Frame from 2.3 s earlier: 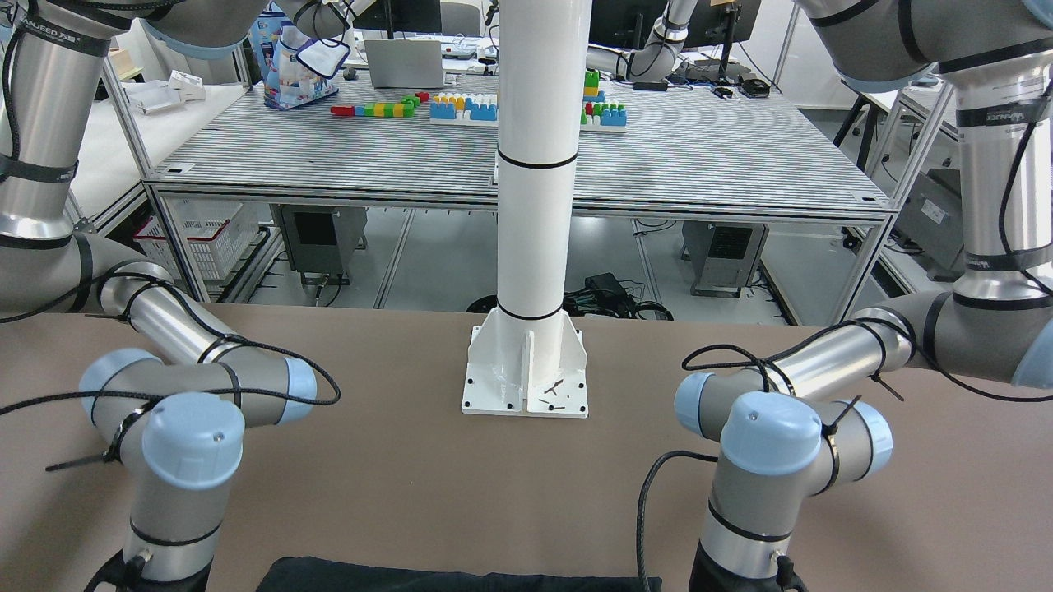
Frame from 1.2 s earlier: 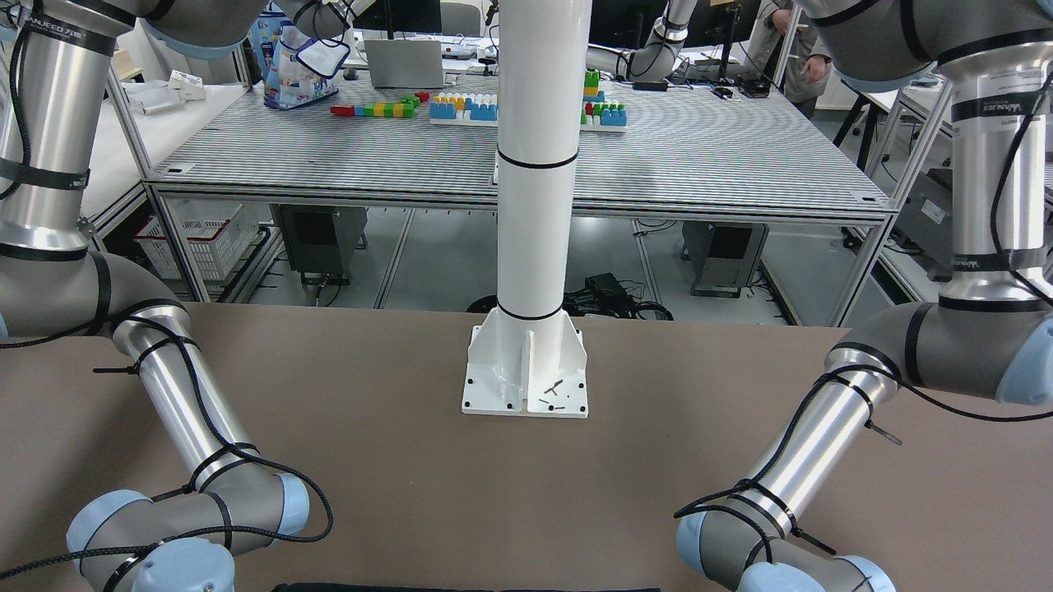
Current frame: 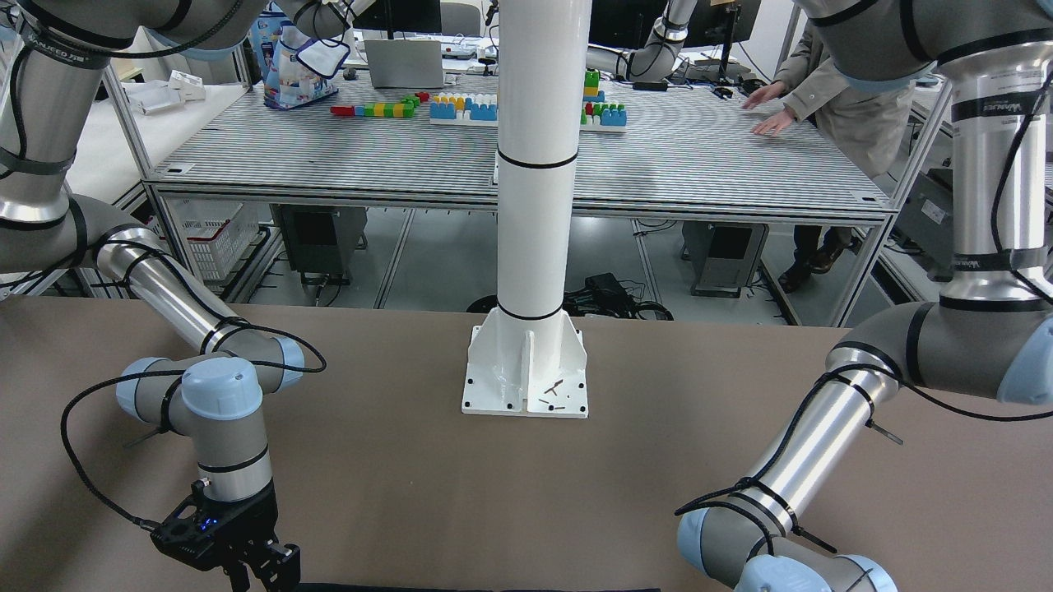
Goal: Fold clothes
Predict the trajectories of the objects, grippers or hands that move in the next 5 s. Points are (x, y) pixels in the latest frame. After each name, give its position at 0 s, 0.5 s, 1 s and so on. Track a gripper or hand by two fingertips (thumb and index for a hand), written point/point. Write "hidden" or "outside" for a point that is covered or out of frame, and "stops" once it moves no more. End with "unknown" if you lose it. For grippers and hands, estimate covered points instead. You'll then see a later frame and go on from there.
black garment: (467, 589) (467, 589) (467, 589) (465, 588) (454, 572) (439, 548) (424, 525) (424, 526) (424, 526) (426, 526) (434, 527)
left gripper: (242, 589)/(286, 590) (255, 589)/(286, 590) (268, 589)/(285, 590) (280, 580)/(289, 582) (313, 526)/(320, 528) (357, 450)/(364, 452) (399, 378)/(407, 379) (378, 423)/(421, 415) (355, 492)/(412, 491) (335, 551)/(405, 556) (334, 553)/(405, 558)
hand on the left: (754, 102)/(742, 107) (741, 107)/(728, 108) (729, 112)/(713, 108) (741, 107)/(727, 104) outside outside outside outside outside outside outside
hand on the right: (763, 123)/(750, 132) (746, 126)/(732, 133) (729, 129)/(714, 134) (725, 128)/(711, 136) outside outside outside outside outside outside outside

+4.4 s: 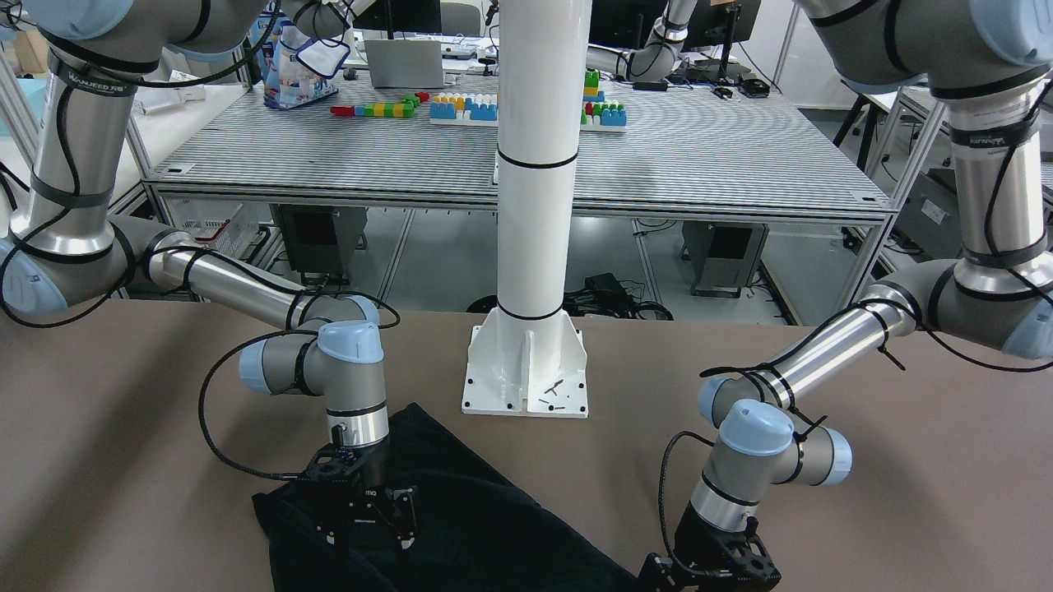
black garment: (424, 526) (433, 527) (441, 528) (450, 529) (463, 538) (474, 546) stops
left gripper: (336, 551)/(405, 556) (334, 552)/(405, 557) (332, 554)/(406, 559) (331, 556)/(406, 561) (340, 569)/(409, 565) (350, 578)/(415, 567) (361, 565)/(434, 559) (374, 546)/(438, 541) (386, 526)/(439, 521) (399, 505)/(439, 500) (406, 498)/(433, 494)

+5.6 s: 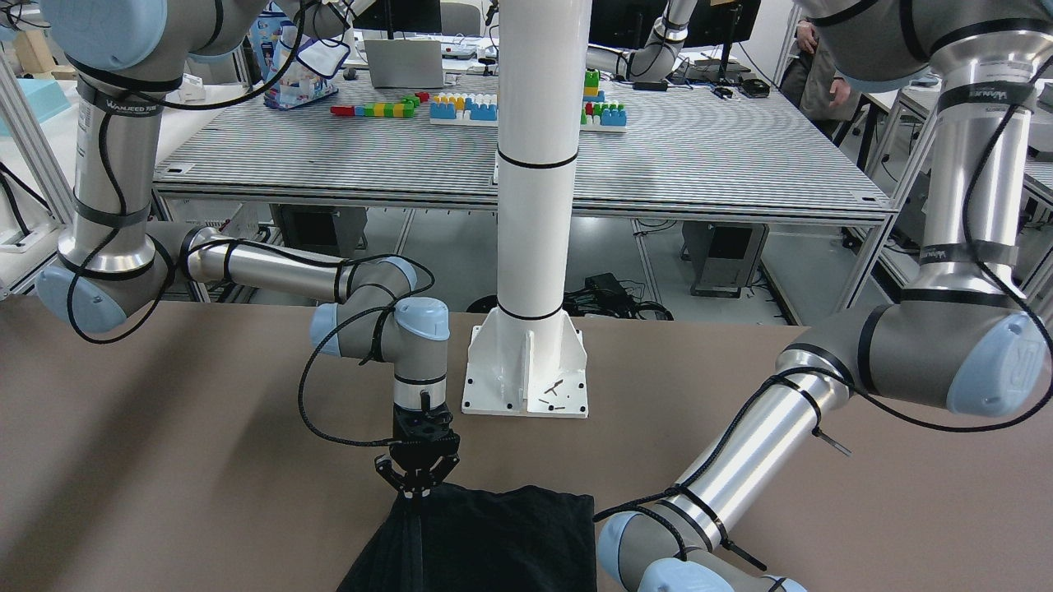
black garment: (476, 548) (473, 546) (453, 540) (433, 535) stops
yellow toy block: (584, 117) (584, 117) (584, 117) (584, 117) (584, 114) (584, 111) (584, 108) (594, 88) (646, 108) (664, 111) (630, 109)
left gripper: (411, 497)/(421, 495) (400, 488)/(410, 486) (368, 480)/(378, 480) (336, 473)/(346, 473) (325, 498)/(357, 496) (316, 526)/(374, 523) (307, 555)/(390, 550) (296, 590)/(382, 589) outside outside outside
hand on the left: (813, 43)/(810, 53) (837, 80)/(839, 92) (759, 78)/(755, 87) (680, 76)/(670, 81) (646, 81)/(636, 85) (617, 88)/(608, 90) (589, 94)/(581, 95) (605, 91)/(597, 83) (654, 106)/(639, 98) (670, 107)/(655, 101) (635, 104)/(622, 100)
hand on the right: (831, 90)/(829, 104) (845, 113)/(840, 132) (791, 129)/(781, 143) (736, 146)/(722, 153) stops

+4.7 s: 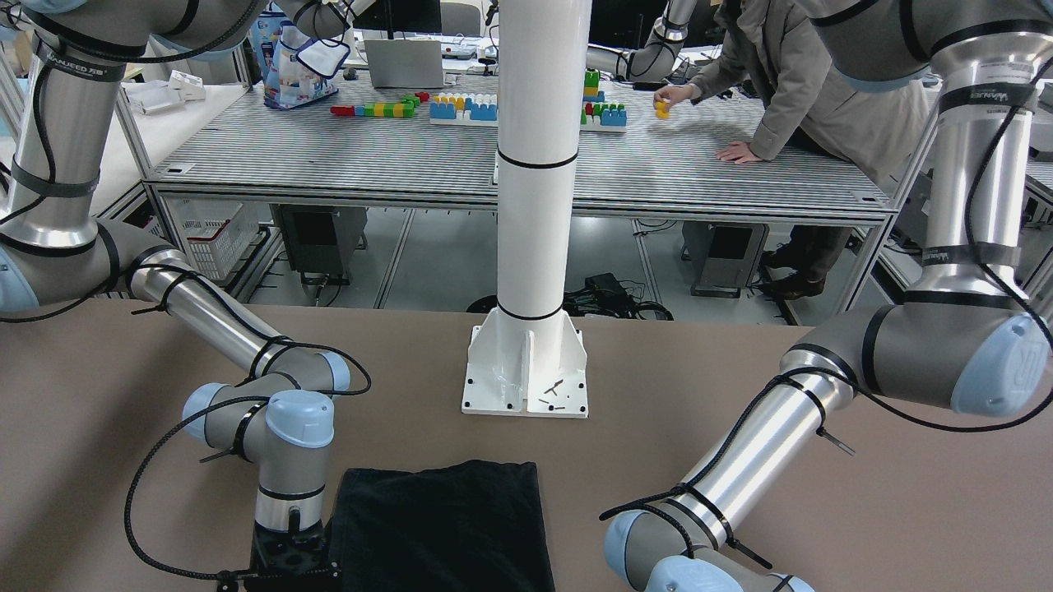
yellow toy block: (663, 109) (614, 110) (592, 113) stops
left gripper: outside outside outside outside outside outside outside outside (293, 590)/(355, 587) (308, 555)/(359, 559) (331, 499)/(364, 514)
hand on the left: (670, 105)/(655, 100) (619, 104)/(607, 100) (598, 108)/(587, 103) (599, 111)/(589, 104) (599, 106)/(587, 101) (651, 109)/(642, 107) (707, 113)/(700, 115) (758, 117)/(752, 123) (751, 123)/(736, 138) (760, 124)/(743, 138) (778, 122)/(763, 130)
hand on the right: (730, 148)/(716, 155) (730, 148)/(716, 155) (730, 148)/(716, 155) (730, 148)/(716, 155) (730, 148)/(716, 155) (730, 148)/(715, 155) (729, 148)/(715, 155) (736, 147)/(722, 153) (833, 127)/(833, 137) outside outside

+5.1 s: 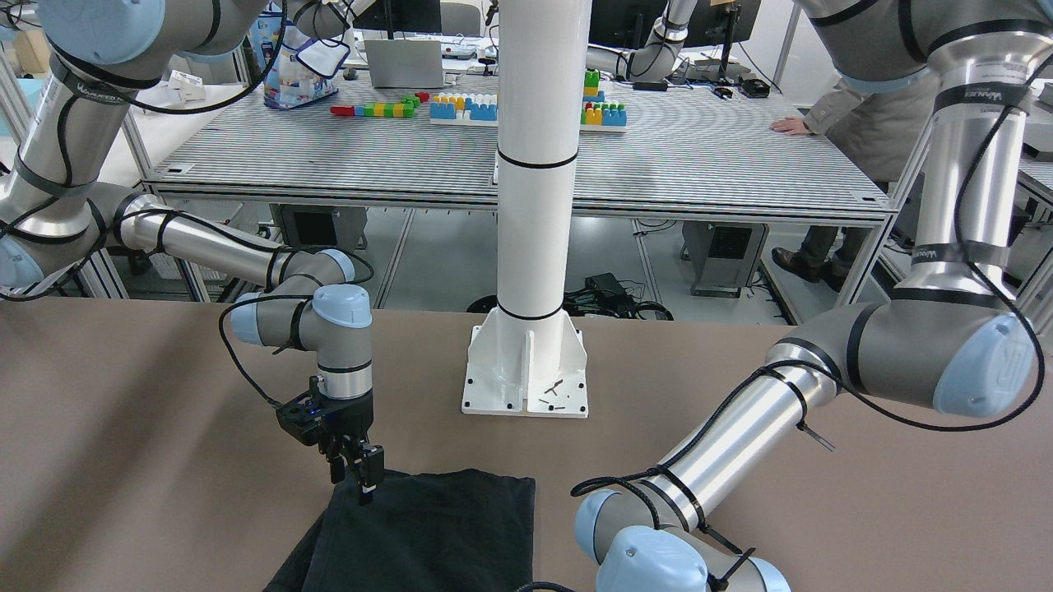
left gripper: (337, 483)/(365, 502) (347, 483)/(372, 495) (356, 481)/(379, 488) (364, 476)/(381, 481) (372, 471)/(384, 474) (380, 465)/(387, 467) (374, 469)/(381, 471) (368, 474)/(374, 475) stops
right gripper: outside outside outside outside outside (517, 477)/(566, 490) (517, 476)/(560, 483) (518, 476)/(554, 475) (522, 477)/(551, 475) (528, 479)/(550, 481) (534, 482)/(550, 487)
hand on the left: (783, 122)/(768, 128) (795, 88)/(786, 98) (806, 58)/(801, 71) outside outside outside outside outside outside outside outside

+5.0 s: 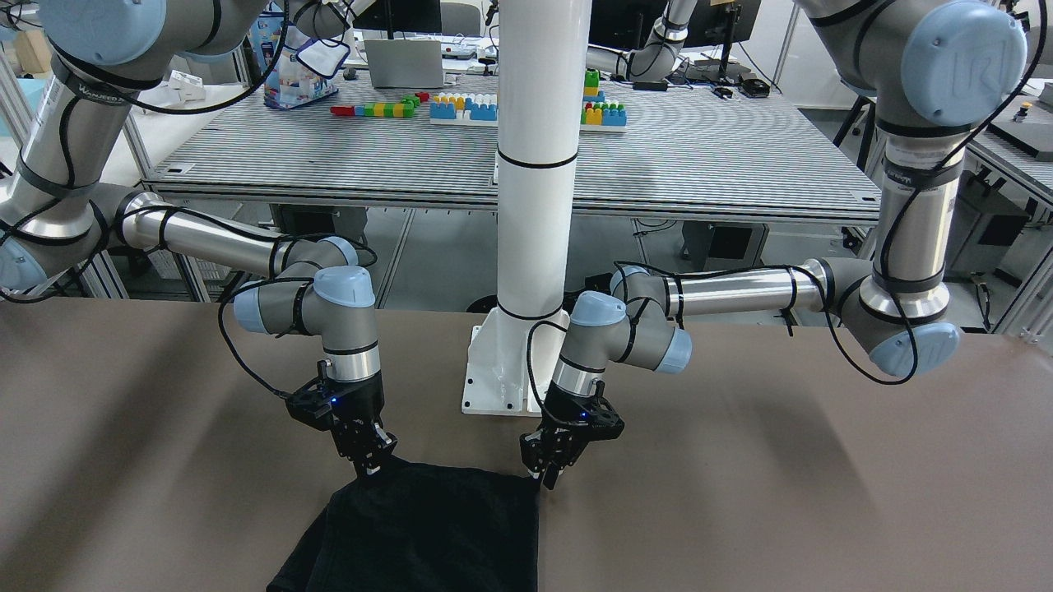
black garment: (418, 533) (417, 533) (416, 532) (414, 528) (412, 524) (407, 534) (398, 561) (392, 581) hidden hidden hidden
left gripper: (365, 474)/(372, 475) (364, 473)/(371, 474) (363, 471)/(370, 473) (358, 464)/(365, 465) (353, 456)/(360, 458) (338, 475)/(345, 477) (310, 525)/(318, 526) (291, 559)/(299, 561) outside outside outside
right gripper: (535, 482)/(550, 487) (536, 485)/(549, 489) (536, 487)/(548, 490) (535, 469)/(544, 472) (534, 451)/(541, 454) (530, 472)/(538, 475) (523, 540)/(533, 543) (518, 587)/(530, 590) outside outside outside

